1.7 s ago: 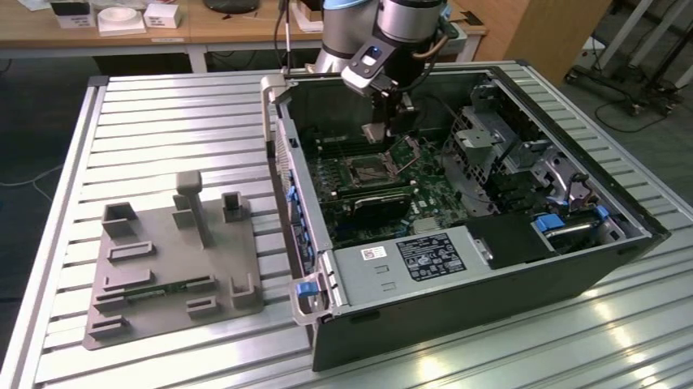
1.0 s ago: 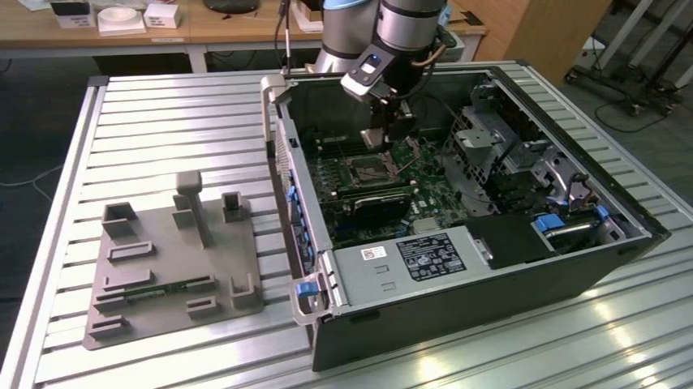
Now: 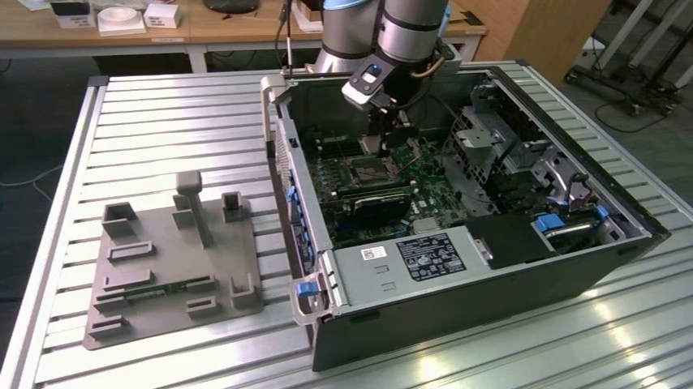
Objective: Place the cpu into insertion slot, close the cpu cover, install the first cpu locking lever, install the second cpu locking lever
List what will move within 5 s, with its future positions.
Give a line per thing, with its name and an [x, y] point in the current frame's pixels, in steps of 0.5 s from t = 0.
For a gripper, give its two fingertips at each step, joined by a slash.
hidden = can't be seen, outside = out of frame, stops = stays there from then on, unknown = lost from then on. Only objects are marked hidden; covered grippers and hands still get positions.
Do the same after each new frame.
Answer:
silver cpu chip: [374, 144] [373, 148] [372, 150] [372, 151] [373, 152] [373, 154] [374, 156] [373, 158] stops
gripper: [383, 160]/[375, 142] [383, 164]/[374, 146] [383, 166]/[374, 148] [383, 166]/[374, 148] [382, 167]/[374, 150] [382, 170]/[374, 152] [382, 173]/[374, 155] stops

